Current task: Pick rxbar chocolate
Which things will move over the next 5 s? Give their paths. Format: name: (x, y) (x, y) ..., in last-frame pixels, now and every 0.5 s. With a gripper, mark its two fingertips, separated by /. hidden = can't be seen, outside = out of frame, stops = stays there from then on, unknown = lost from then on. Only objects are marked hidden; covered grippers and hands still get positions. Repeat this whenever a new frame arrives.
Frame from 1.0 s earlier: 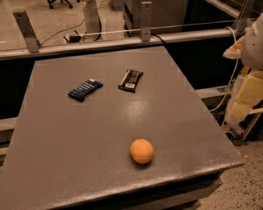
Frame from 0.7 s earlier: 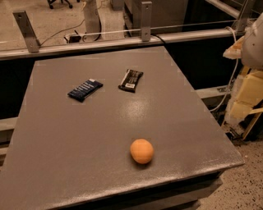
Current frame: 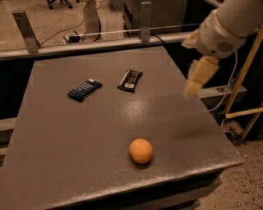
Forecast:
black chocolate rxbar: (131, 81) (131, 81) (131, 81) (131, 81) (131, 81) (131, 80) (132, 78) (133, 77) (133, 77) (134, 72) (141, 69)
robot gripper: (187, 97)/(186, 91) (147, 89)/(145, 84) (130, 87)/(129, 82) (125, 88)/(126, 83) (121, 89)/(122, 83) (126, 89)/(127, 82) (131, 86)/(131, 81) (133, 84)/(133, 80) (133, 84)/(133, 81) (134, 76)/(134, 74) (139, 65)/(138, 63)

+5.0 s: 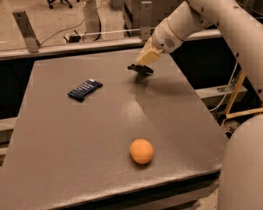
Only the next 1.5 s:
robot gripper: (139, 65)/(138, 63) (138, 63)/(137, 61) (137, 60)/(136, 59) (137, 59)/(135, 57)

